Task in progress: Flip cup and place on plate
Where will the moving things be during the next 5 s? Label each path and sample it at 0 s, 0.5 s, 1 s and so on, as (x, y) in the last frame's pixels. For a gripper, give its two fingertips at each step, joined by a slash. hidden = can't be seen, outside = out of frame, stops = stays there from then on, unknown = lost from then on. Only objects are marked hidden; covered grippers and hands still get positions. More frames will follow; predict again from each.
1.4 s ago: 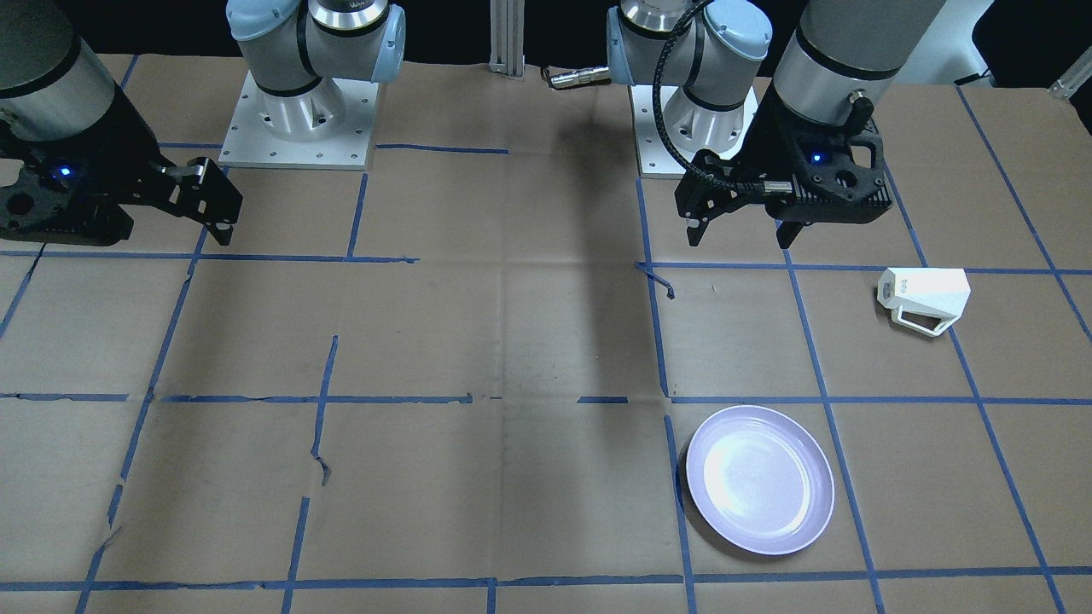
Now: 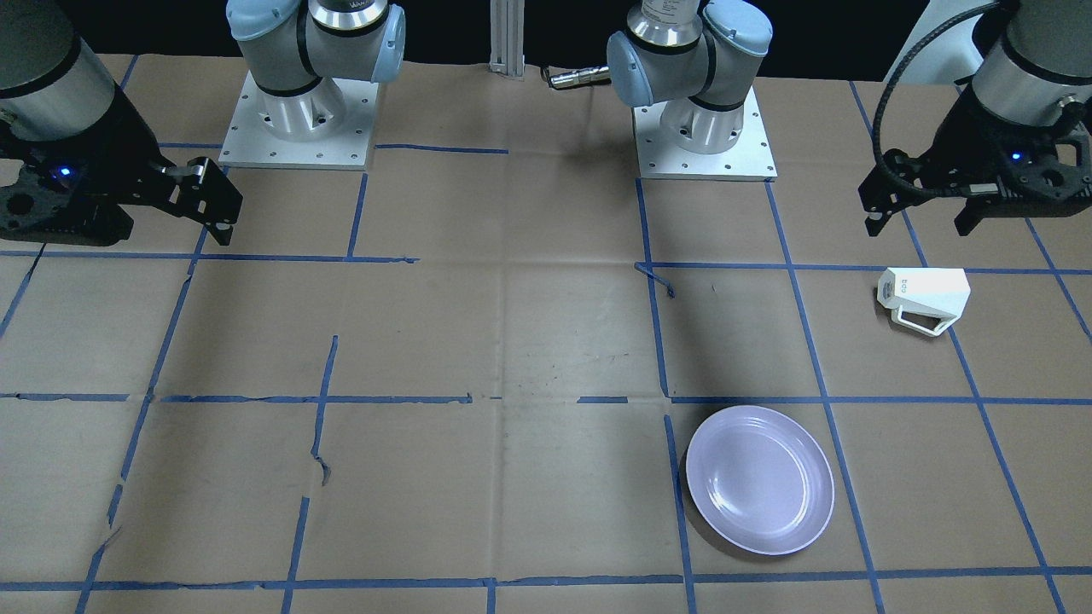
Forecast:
white faceted cup with handle: (923, 297) (923, 297) (923, 297) (923, 297) (923, 296) (921, 294) (918, 292) (931, 290) (945, 290) (922, 322) (887, 360)
robot's left gripper: (952, 232)/(870, 233) (1015, 225)/(939, 223) (1059, 238)/(992, 229) (1055, 274)/(1004, 250) (1013, 303)/(978, 274) (965, 299)/(946, 270) (936, 287)/(928, 267) (936, 273)/(936, 272) (955, 266)/(953, 264) (938, 281)/(936, 279) (847, 341)/(844, 340)

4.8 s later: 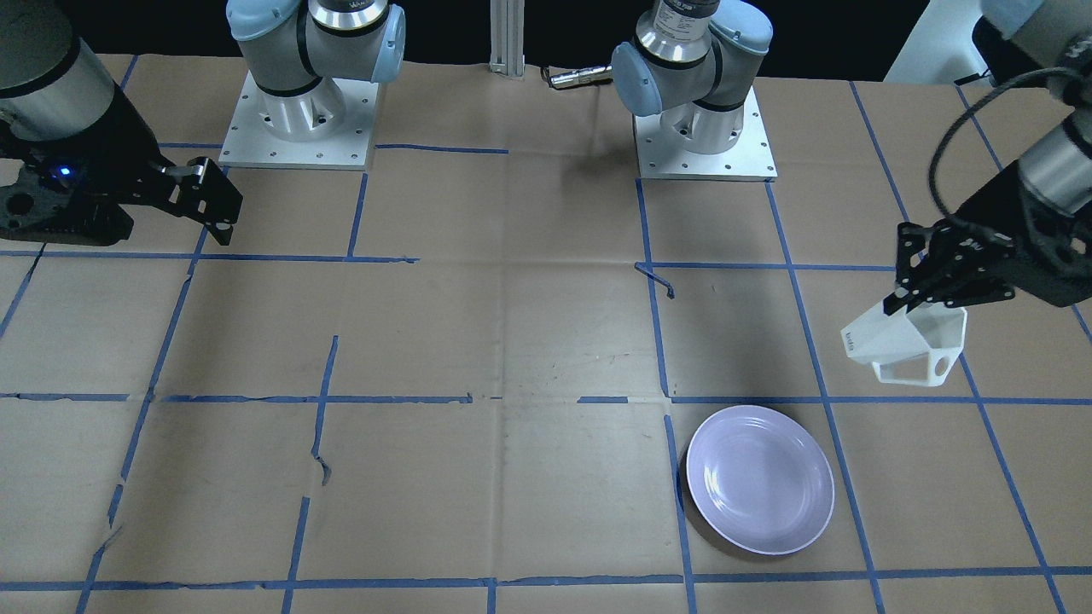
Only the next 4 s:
white faceted cup with handle: (906, 343) (850, 392) (802, 432) (777, 447) (757, 458) stops
robot's left gripper: (879, 319)/(877, 318) (795, 384)/(792, 383) (764, 426)/(761, 425) (749, 441)/(747, 440) (758, 449)/(732, 439) (787, 453)/(718, 428) (797, 418)/(720, 402) (802, 322)/(717, 313) (787, 248)/(702, 243)

